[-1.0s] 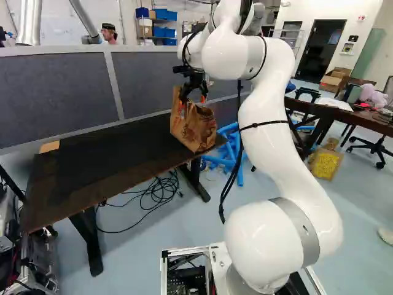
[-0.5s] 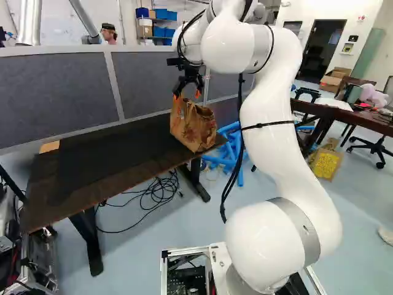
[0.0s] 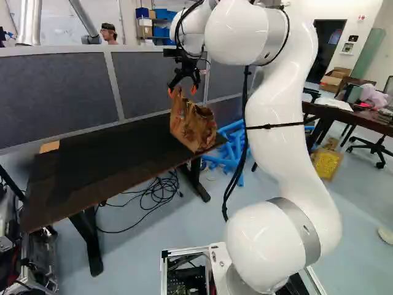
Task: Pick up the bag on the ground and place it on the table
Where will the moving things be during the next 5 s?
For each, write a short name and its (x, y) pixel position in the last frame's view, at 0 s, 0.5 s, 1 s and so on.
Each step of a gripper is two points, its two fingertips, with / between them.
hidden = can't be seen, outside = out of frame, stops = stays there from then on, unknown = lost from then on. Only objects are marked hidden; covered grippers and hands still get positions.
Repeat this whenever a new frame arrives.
robot's right gripper: (171, 97)/(191, 94) (171, 94)/(191, 91) (171, 94)/(191, 91) (171, 94)/(191, 91) (171, 94)/(191, 91) (171, 94)/(191, 91) (172, 95)/(192, 92) (174, 97)/(194, 93) (177, 100)/(198, 96) (182, 104)/(203, 100) (188, 110)/(210, 106)

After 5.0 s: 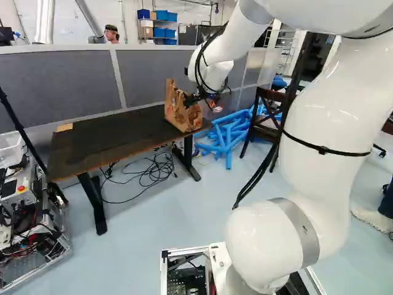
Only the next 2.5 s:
robot's right gripper: (188, 110)/(210, 106) (194, 116)/(217, 113) (198, 122)/(222, 120) (201, 127)/(226, 125) (202, 131)/(229, 129) (203, 132)/(230, 131)

